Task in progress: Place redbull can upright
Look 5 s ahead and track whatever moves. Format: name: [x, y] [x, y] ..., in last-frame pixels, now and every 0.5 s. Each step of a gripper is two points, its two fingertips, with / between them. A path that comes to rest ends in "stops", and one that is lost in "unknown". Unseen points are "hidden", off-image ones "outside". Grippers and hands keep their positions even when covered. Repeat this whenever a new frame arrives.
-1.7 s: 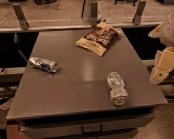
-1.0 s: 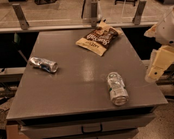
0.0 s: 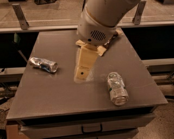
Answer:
crumpled silver and blue Red Bull can: [43, 65] [43, 65] [43, 65] [43, 65] [43, 65] [43, 65] [43, 65] [45, 62] [47, 55] [47, 49] [48, 43]
robot gripper with yellow fingers: [78, 81]/[77, 33] [72, 80]/[72, 33] [55, 78]/[57, 33] [33, 77]/[38, 34] [23, 75]/[32, 37] [27, 76]/[37, 44] [33, 74]/[43, 52] [39, 68]/[48, 56] [42, 60]/[48, 50] [42, 53]/[48, 44] [42, 47]/[48, 38]

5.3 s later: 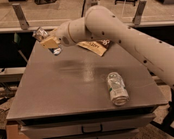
crumpled silver and blue Red Bull can: [47, 41] [56, 40] [63, 38] [75, 34] [88, 33] [97, 40] [105, 45] [108, 47] [111, 50] [112, 51] [112, 52]
robot gripper with yellow fingers: [42, 45]/[48, 35] [51, 44]/[57, 33] [58, 42]/[64, 32] [72, 37]/[77, 27] [84, 36]/[90, 26] [93, 43]/[99, 34] [101, 48]/[109, 39] [104, 50]/[111, 42] [107, 52]/[114, 45] [113, 56]/[125, 41] [119, 60]/[136, 37]

